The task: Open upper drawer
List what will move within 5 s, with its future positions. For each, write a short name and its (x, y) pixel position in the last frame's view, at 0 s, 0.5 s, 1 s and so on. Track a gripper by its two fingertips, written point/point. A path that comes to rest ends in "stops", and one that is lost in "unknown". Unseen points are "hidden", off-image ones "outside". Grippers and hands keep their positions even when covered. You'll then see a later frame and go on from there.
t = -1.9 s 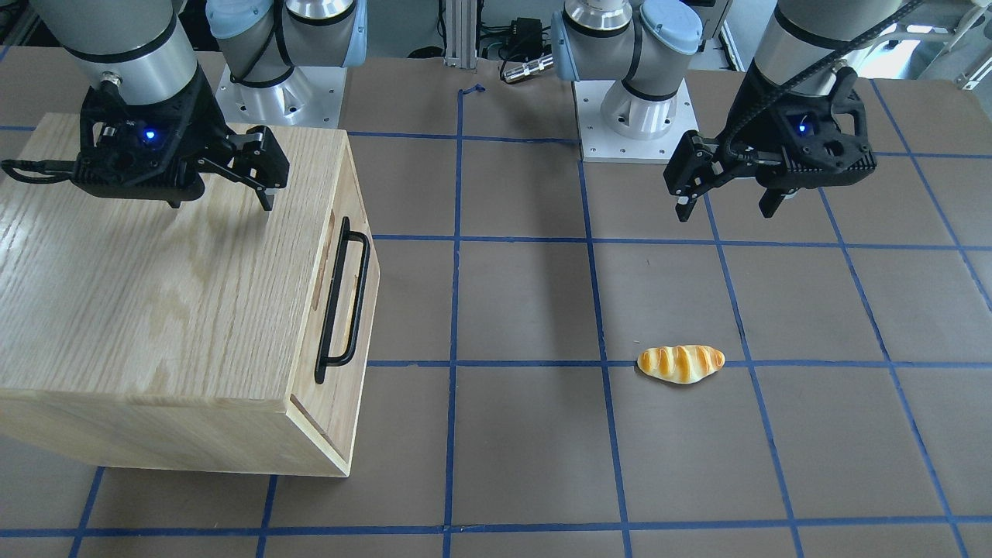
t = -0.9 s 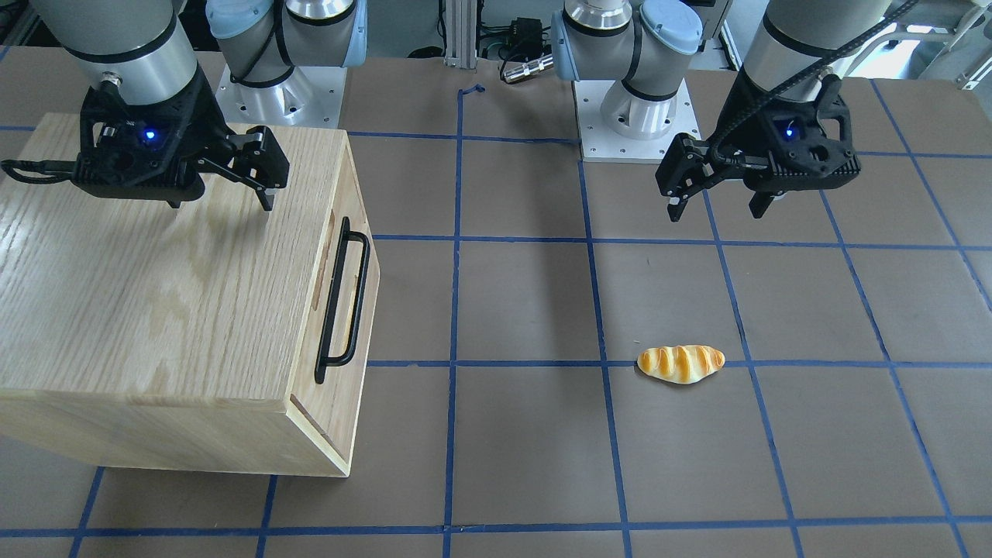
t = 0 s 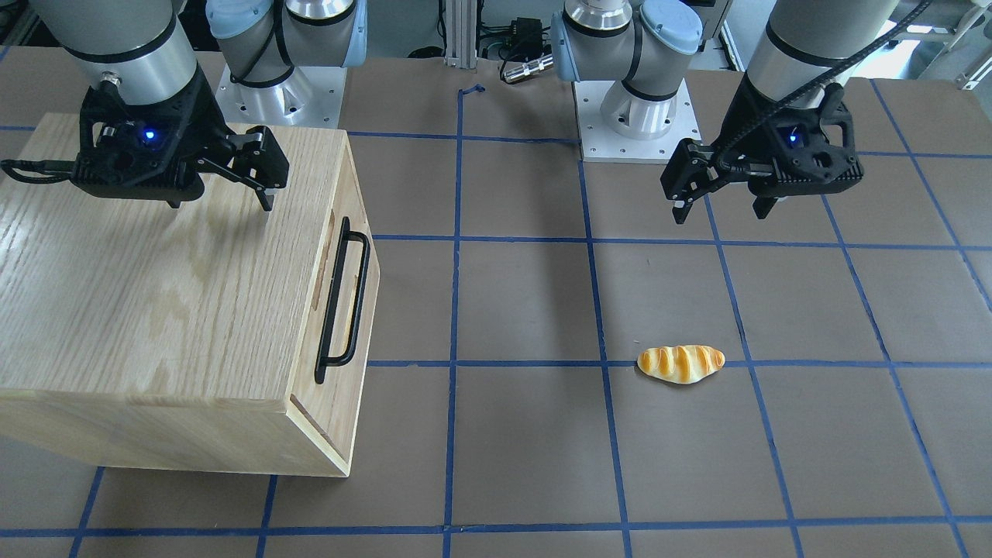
robot's left gripper: (753, 215)/(679, 220) (746, 223)/(673, 229) (730, 239)/(655, 243) (657, 251)/(582, 254) (543, 266)/(469, 262) (467, 268)/(394, 263) (435, 281)/(362, 277) (424, 286)/(352, 284) (419, 290)/(348, 288) (417, 296)/(346, 295) (433, 307)/(361, 308)

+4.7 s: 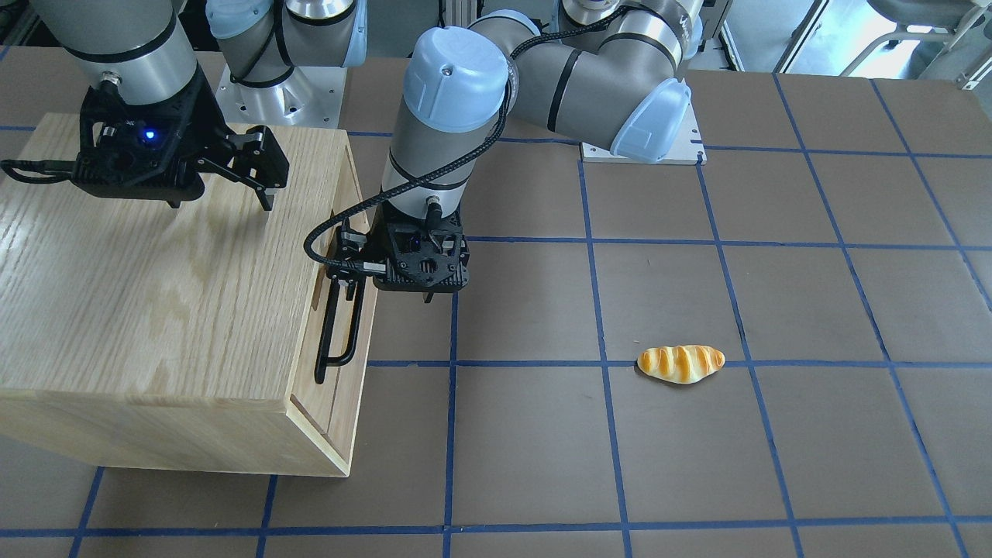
upper wooden drawer with black handle: (329, 288) (333, 289) (339, 290) (345, 292) (349, 293) (349, 293) (350, 293) (353, 293) (358, 295) (367, 297) (376, 299)
robot's left gripper: (423, 302)/(351, 301) (440, 310)/(368, 310) (465, 318)/(391, 319) (484, 328)/(410, 330) (482, 324)/(407, 327) (467, 321)/(394, 324) (468, 325)/(396, 328) (476, 328)/(404, 332) (484, 330)/(412, 334) (506, 339)/(434, 344) (522, 340)/(450, 344)

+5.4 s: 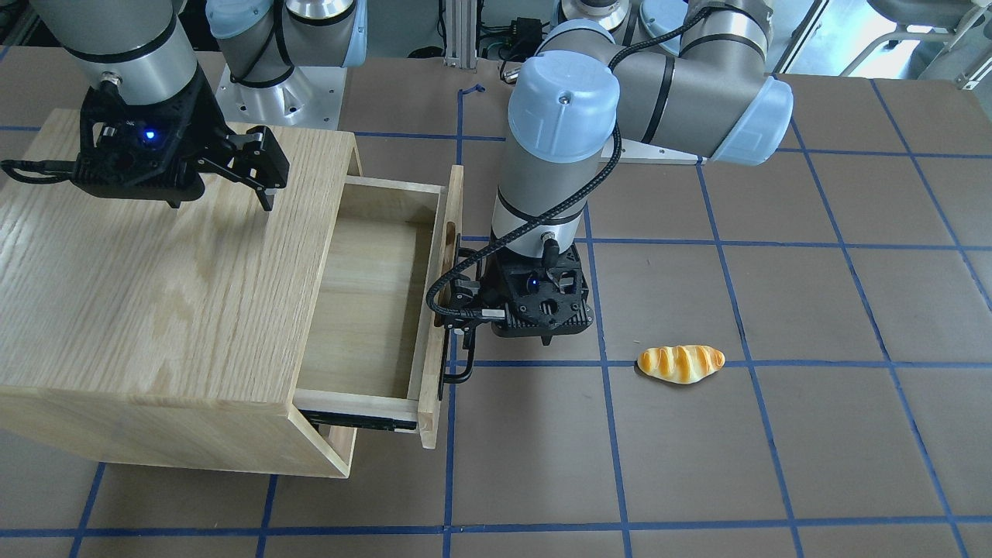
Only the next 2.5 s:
robot's left gripper: (540, 345)/(468, 350) (548, 347)/(476, 352) (555, 343)/(482, 349) (571, 309)/(496, 315) (659, 291)/(582, 303) (751, 269)/(674, 277)

